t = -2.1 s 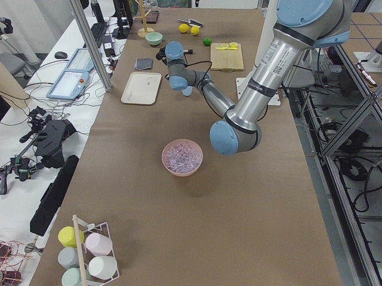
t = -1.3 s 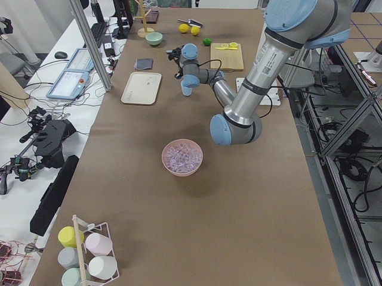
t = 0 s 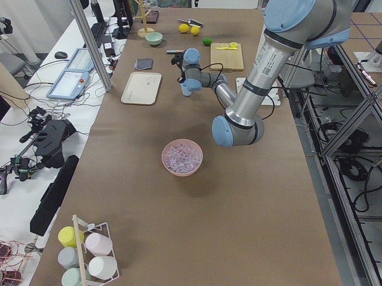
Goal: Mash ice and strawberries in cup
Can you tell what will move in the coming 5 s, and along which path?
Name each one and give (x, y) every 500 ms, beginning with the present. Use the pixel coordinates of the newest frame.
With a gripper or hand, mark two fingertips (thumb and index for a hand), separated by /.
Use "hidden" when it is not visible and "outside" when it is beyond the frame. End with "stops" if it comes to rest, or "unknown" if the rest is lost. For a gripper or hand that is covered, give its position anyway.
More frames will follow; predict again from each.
robot's left gripper: (183, 83)/(186, 80) (180, 84)/(189, 76) (174, 86)/(184, 77) (159, 101)/(170, 91) (143, 117)/(156, 106) (140, 134)/(154, 122) (141, 149)/(156, 135) (140, 153)/(155, 139) (141, 157)/(156, 142) (140, 161)/(155, 146) (142, 166)/(157, 150)
robot's right gripper: (195, 8)/(195, 6) (195, 8)/(195, 6) (194, 8)/(194, 6) (191, 12)/(190, 8) (185, 21)/(183, 17) (182, 31)/(181, 27) (185, 41)/(183, 36) (187, 50)/(186, 45) (185, 53)/(184, 47) (183, 57)/(182, 51) (180, 60)/(179, 53)

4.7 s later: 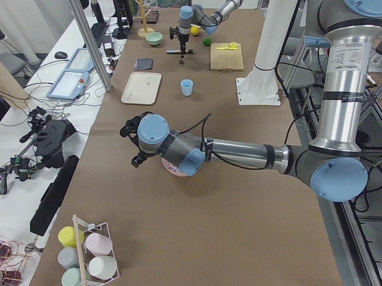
small red strawberry: (181, 61) (181, 61) (181, 61) (181, 61) (181, 61) (181, 61) (180, 61) (179, 59) (176, 56) stops
robot's left gripper: (140, 162)/(155, 147) (142, 167)/(157, 151) (142, 168)/(157, 152) (142, 169)/(157, 153) (142, 168)/(157, 153) (140, 170)/(155, 154) stops
robot's right gripper: (181, 59)/(181, 52) (179, 60)/(179, 53) (179, 63)/(179, 56) (178, 65)/(178, 58) (178, 66)/(177, 59) (178, 66)/(178, 61) (178, 65)/(178, 62) (177, 63)/(177, 62) (173, 58)/(173, 56) (169, 55)/(170, 54) (168, 55)/(168, 54)

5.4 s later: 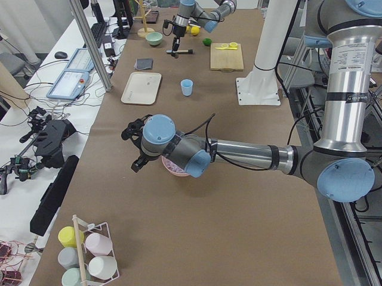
small red strawberry: (175, 56) (181, 62) (187, 68) (191, 74) (188, 77) (185, 80) hidden hidden hidden hidden hidden
hand on the left: outside outside outside outside outside outside (16, 46)/(18, 51) (36, 49)/(40, 52) (59, 51)/(65, 54) (61, 51)/(67, 54) (62, 50)/(68, 54)
robot's left gripper: (139, 167)/(155, 152) (139, 166)/(155, 151) (142, 169)/(158, 154) (145, 171)/(161, 157) (148, 174)/(164, 160) (149, 177)/(164, 162) (149, 179)/(165, 163) (150, 180)/(165, 165) (150, 180)/(165, 164) (144, 181)/(160, 165) (142, 183)/(158, 167)
robot's right gripper: (173, 59)/(172, 58) (180, 66)/(180, 65) (187, 73)/(186, 72) (188, 75)/(187, 74) (184, 77)/(184, 76) (181, 81)/(181, 80) (179, 85)/(178, 83) (181, 82)/(178, 78) (180, 66)/(177, 62) (176, 50)/(175, 47) (176, 44)/(176, 42)

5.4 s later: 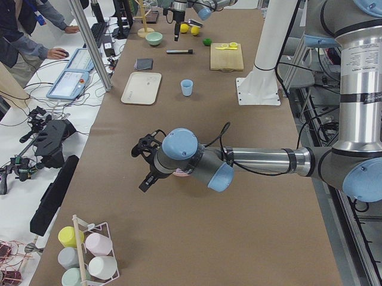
hand on the left: (63, 50)/(69, 54) (62, 50)/(68, 54) (62, 50)/(68, 54) (61, 51)/(67, 54) (61, 51)/(67, 54) (62, 50)/(68, 54) (62, 50)/(68, 54) (61, 50)/(67, 54) (60, 50)/(66, 53) (56, 46)/(61, 49) (52, 42)/(56, 46)
robot's left gripper: (145, 186)/(160, 169) (146, 184)/(161, 167) (153, 182)/(168, 165) (156, 182)/(171, 165) (156, 182)/(171, 166) (154, 180)/(170, 164) (151, 180)/(167, 164) (151, 181)/(166, 165) (147, 180)/(163, 165) stops
robot's right gripper: (175, 43)/(176, 40) (172, 35)/(172, 30) (171, 36)/(170, 30) (170, 38)/(170, 31) (168, 40)/(168, 34) (167, 43)/(168, 36) (169, 49)/(170, 42) (170, 53)/(170, 47) stops

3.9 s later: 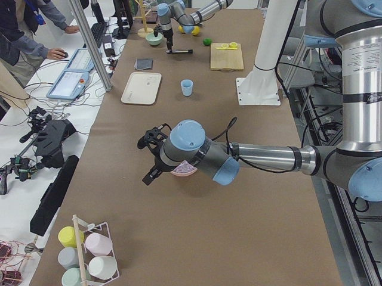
steel muddler with black tip: (180, 52) (180, 52) (180, 52) (180, 52) (180, 52) (178, 50) (176, 49) (174, 46) (170, 39) (166, 33) (168, 38)
hand on the left: (61, 51)/(67, 54) (57, 47)/(62, 50) (53, 43)/(57, 46) (40, 43)/(42, 48) (16, 48)/(16, 53) (14, 47)/(14, 53) (16, 45)/(17, 51) (17, 44)/(19, 50) (15, 44)/(17, 50) (12, 44)/(15, 49) (11, 44)/(13, 49)
hand on the right: (76, 32)/(82, 30) (76, 32)/(82, 30) (76, 32)/(82, 30) (76, 32)/(82, 30) outside outside outside (40, 30)/(43, 32) stops
robot's left gripper: (148, 180)/(164, 165) (146, 179)/(162, 164) (145, 178)/(161, 163) (145, 180)/(161, 165) (145, 182)/(161, 166) (144, 182)/(160, 167) (144, 182)/(160, 167) (143, 180)/(160, 165) (146, 182)/(162, 166) (148, 187)/(163, 171) (150, 192)/(163, 174)
robot's right gripper: (170, 54)/(171, 47) (171, 54)/(171, 49) (171, 54)/(171, 49) (170, 54)/(171, 49) (171, 55)/(172, 50) (171, 56)/(172, 51) (170, 54)/(171, 52) (164, 47)/(164, 46) (159, 40)/(159, 38) (157, 31)/(156, 30) (156, 30)/(155, 29)

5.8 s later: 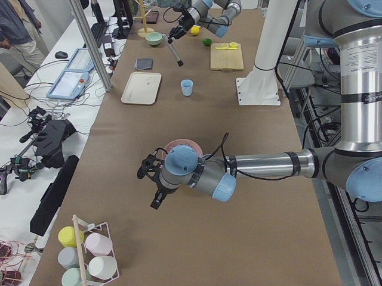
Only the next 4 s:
steel muddler with black tip: (173, 50) (175, 54) (177, 58) (179, 63) (181, 68) (182, 73) (182, 76) (181, 72) (179, 66)
robot's left gripper: (155, 203)/(167, 184) (157, 207)/(167, 187) (158, 210)/(168, 190) (160, 211)/(170, 191) (160, 212)/(170, 192) (161, 213)/(171, 193) (161, 214)/(171, 194) (160, 213)/(170, 193) (160, 210)/(170, 190)
robot's right gripper: (167, 44)/(165, 43) (171, 48)/(169, 47) (171, 53)/(169, 51) (172, 57)/(171, 56) (176, 64)/(175, 62) (178, 68)/(176, 65) (178, 70)/(176, 68) (177, 69)/(175, 67) (175, 61)/(173, 59)

